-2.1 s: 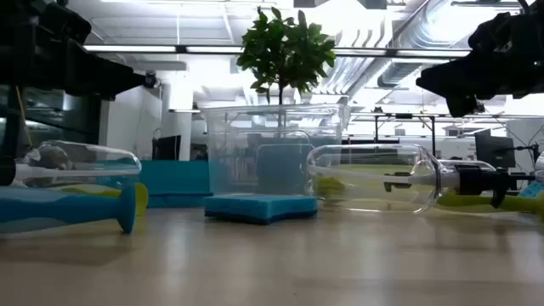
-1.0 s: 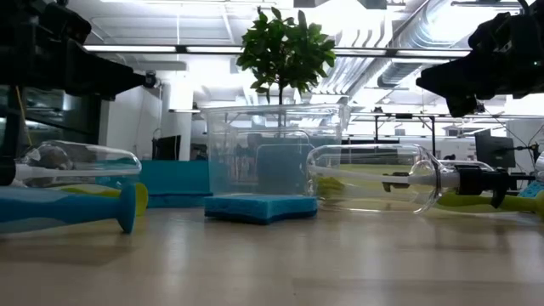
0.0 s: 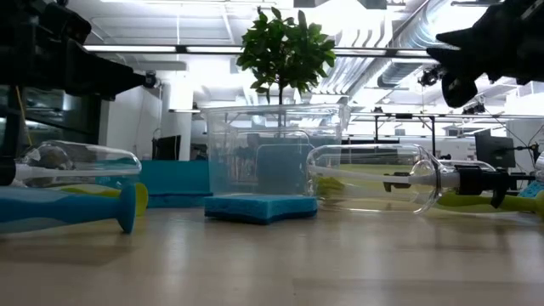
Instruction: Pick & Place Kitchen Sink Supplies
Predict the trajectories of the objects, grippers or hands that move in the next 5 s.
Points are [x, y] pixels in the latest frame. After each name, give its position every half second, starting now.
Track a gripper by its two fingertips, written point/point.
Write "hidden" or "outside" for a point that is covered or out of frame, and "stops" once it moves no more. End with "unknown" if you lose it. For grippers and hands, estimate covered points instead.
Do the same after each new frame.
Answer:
clear soap dispenser with black pump: [445, 180] [445, 180] [445, 180] [445, 180] [445, 180] [445, 180] [445, 180] [450, 180] [454, 180] [458, 179] [460, 164]
robot's right gripper: [434, 36]/[426, 48] [421, 48]/[417, 58] [420, 70]/[417, 75] [402, 106]/[397, 110] [414, 156]/[404, 153] [423, 179]/[409, 169] [411, 182]/[398, 169] [420, 195]/[405, 180] [419, 194]/[407, 182] [418, 194]/[412, 187] [419, 179]/[412, 174]

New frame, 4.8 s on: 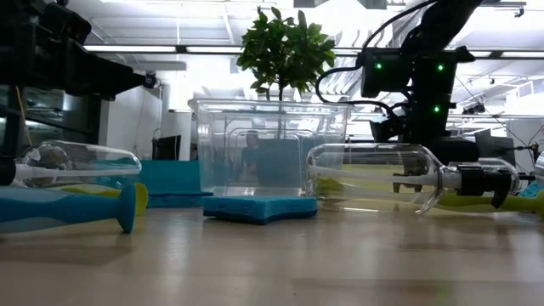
clear soap dispenser with black pump: [460, 178] [459, 143] [449, 111] [418, 96] [385, 87] [363, 65] [337, 56] [320, 76] [317, 104] [315, 119] [316, 125]
clear plastic bin: [271, 151] [271, 151] [271, 151] [271, 151] [271, 151] [271, 151] [271, 151] [273, 151] [278, 151] [282, 152] [285, 152]
robot's right gripper: [421, 191]/[414, 185] [414, 157]/[408, 152] [397, 109]/[396, 107] [375, 71]/[378, 74] [355, 56]/[358, 61] [345, 22]/[349, 29] [325, 13]/[329, 21] [310, 35]/[315, 42] [301, 68]/[305, 73] [298, 83]/[303, 88] [301, 89]/[307, 94]

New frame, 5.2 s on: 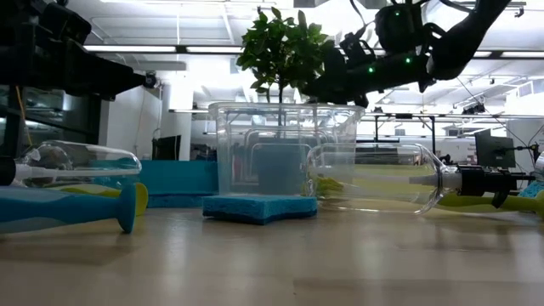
clear soap dispenser with black pump: [316, 128] [318, 131] [318, 137] [318, 142] [319, 149] stops
robot's right gripper: [301, 92]/[307, 97] [303, 101]/[309, 105] [300, 107]/[307, 110] [300, 107]/[308, 111] [301, 96]/[310, 101] [324, 76]/[332, 82] [344, 56]/[350, 64] [366, 51]/[368, 60] [387, 58]/[386, 69] [404, 72]/[400, 86] [445, 82]/[439, 101]

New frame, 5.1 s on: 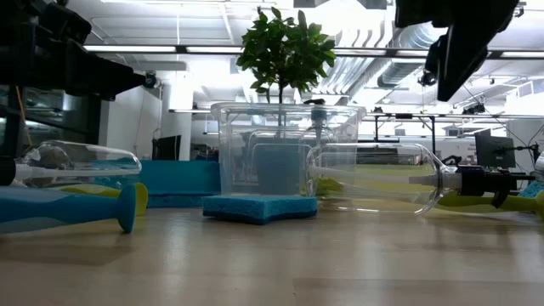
clear soap dispenser with black pump: [410, 178] [410, 178] [410, 178] [410, 178] [410, 178] [410, 178] [410, 178] [410, 178] [409, 178] [403, 163] [384, 139]
robot's right gripper: [449, 82]/[442, 100] [488, 100]/[475, 112] [502, 108]/[491, 110] [509, 137]/[498, 132] [512, 145]/[497, 136] [508, 171]/[491, 155] [493, 189]/[478, 172] [482, 200]/[468, 184] [478, 196]/[468, 184] [473, 178]/[466, 173] [460, 141]/[454, 141]

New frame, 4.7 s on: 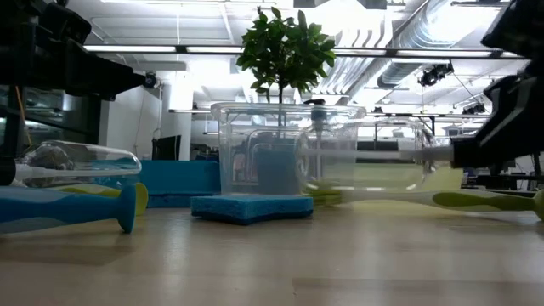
clear soap dispenser with black pump: [400, 154] [373, 128] [338, 59] [320, 38] [306, 38] [295, 62] [293, 75] [296, 83] [297, 86] [297, 100] [295, 113]
robot's right gripper: [468, 160]/[460, 157] [445, 124]/[439, 126] [402, 43]/[397, 47] outside/[371, 3] [351, 22]/[347, 22] [330, 49]/[324, 48] [330, 57]/[321, 55] [330, 56]/[319, 53] [328, 56]/[315, 52] [323, 70]/[309, 66] [322, 73]/[308, 70]

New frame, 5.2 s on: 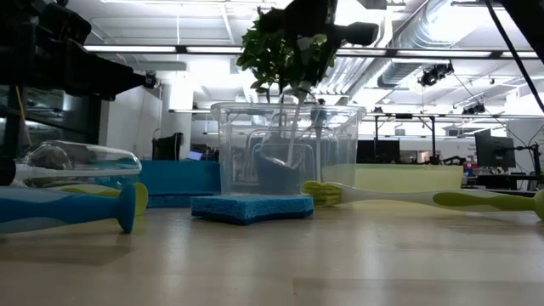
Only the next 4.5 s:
clear soap dispenser with black pump: [294, 118] [295, 125] [294, 135] [292, 150] [284, 172] [281, 176] stops
robot's right gripper: [319, 81]/[306, 78] [318, 88]/[305, 85] [320, 90]/[303, 86] [320, 89]/[304, 86] [316, 86]/[304, 81] [314, 67]/[305, 61] [338, 10]/[334, 14] outside [434, 64]/[428, 68] [475, 140]/[469, 141]

